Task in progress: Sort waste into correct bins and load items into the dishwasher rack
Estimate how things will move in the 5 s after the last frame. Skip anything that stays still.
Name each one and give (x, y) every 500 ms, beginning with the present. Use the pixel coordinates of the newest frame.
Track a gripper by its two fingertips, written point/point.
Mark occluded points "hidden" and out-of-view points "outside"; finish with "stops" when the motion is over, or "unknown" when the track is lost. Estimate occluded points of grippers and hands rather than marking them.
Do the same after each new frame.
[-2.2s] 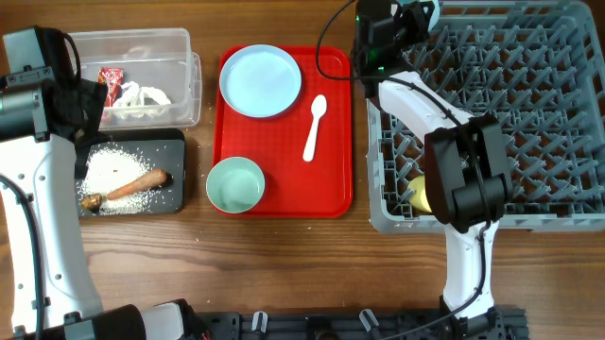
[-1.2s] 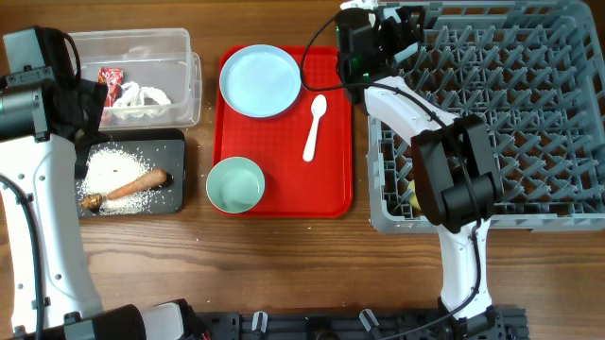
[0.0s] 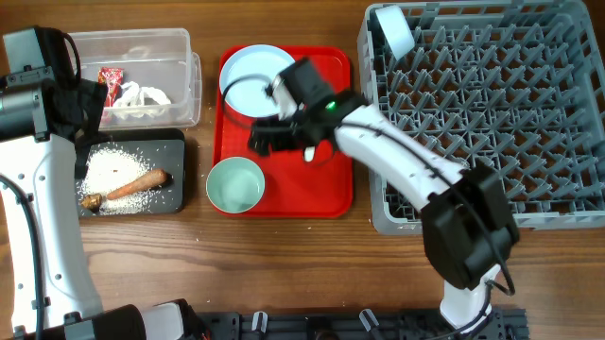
mint green bowl: (235, 185) (237, 184) (274, 142) (358, 87) (439, 50) (436, 60) (419, 79) (403, 98) (397, 103) stops
robot's right gripper: (250, 147)/(282, 141) (258, 179)/(272, 178) (279, 164)/(279, 164) (458, 52)/(458, 53) (445, 43)/(445, 42) (448, 54)/(448, 54) (424, 68)/(430, 62) (389, 80)/(416, 51) (330, 93)/(365, 61) (267, 101)/(308, 91) (270, 97)/(308, 105)

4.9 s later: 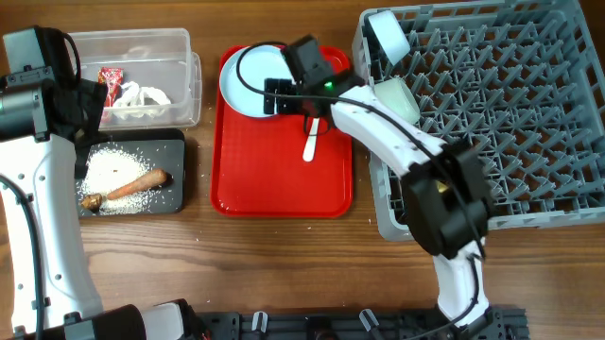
light blue plate: (260, 81) (260, 81) (264, 88) (269, 100) (329, 64) (452, 2) (449, 19) (446, 36) (442, 53) stops
robot's right gripper: (268, 99)/(309, 102) (279, 96)/(302, 105) (295, 108)/(295, 108) (310, 91)/(310, 91) (375, 48)/(375, 48) outside (491, 8)/(491, 7) (449, 34)/(494, 17) (396, 39)/(447, 35) (289, 92)/(321, 93) (306, 104)/(329, 103)

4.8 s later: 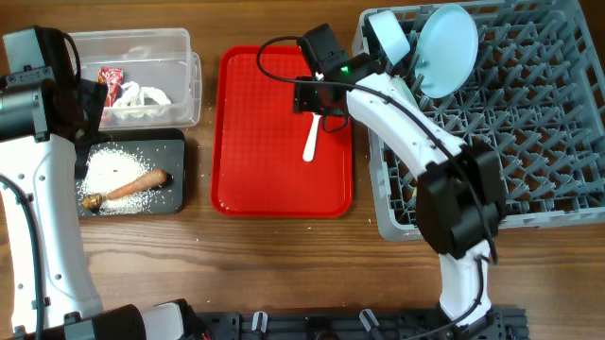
white plastic spoon: (314, 127) (314, 127) (316, 128) (325, 132) (331, 137) (296, 154) (237, 179) (233, 180) (233, 180) (237, 183) (247, 173)
robot's right gripper: (301, 101)/(330, 103) (315, 105)/(336, 104) (314, 109)/(333, 107) (317, 109)/(331, 107) (320, 113)/(331, 111) (323, 117)/(334, 115) (367, 42)/(374, 42) (300, 76)/(318, 72) (232, 161)/(247, 154) (229, 177)/(237, 173) (241, 174)/(243, 173)

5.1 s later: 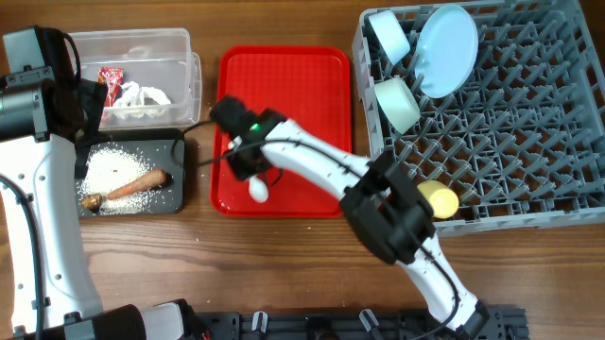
white plastic spoon: (250, 171) (339, 152) (433, 138) (453, 137) (445, 143) (437, 148) stops
robot's right gripper: (249, 164)/(251, 163) (354, 48)/(358, 48) (472, 115)/(474, 119) (465, 115)/(474, 139) (506, 35)/(555, 73) (519, 53)/(584, 80) (498, 43)/(557, 64) (455, 155)/(501, 167) (445, 169)/(495, 174) (436, 172)/(488, 171) (436, 172)/(487, 171)

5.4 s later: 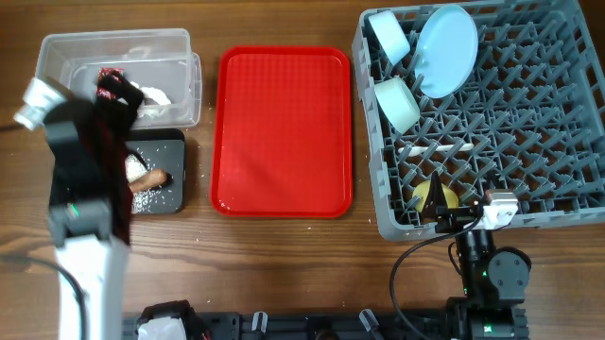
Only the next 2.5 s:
robot's left gripper: (88, 118)/(118, 76) (132, 182)/(169, 162) (139, 189)/(177, 174) (147, 187)/(185, 174) stops

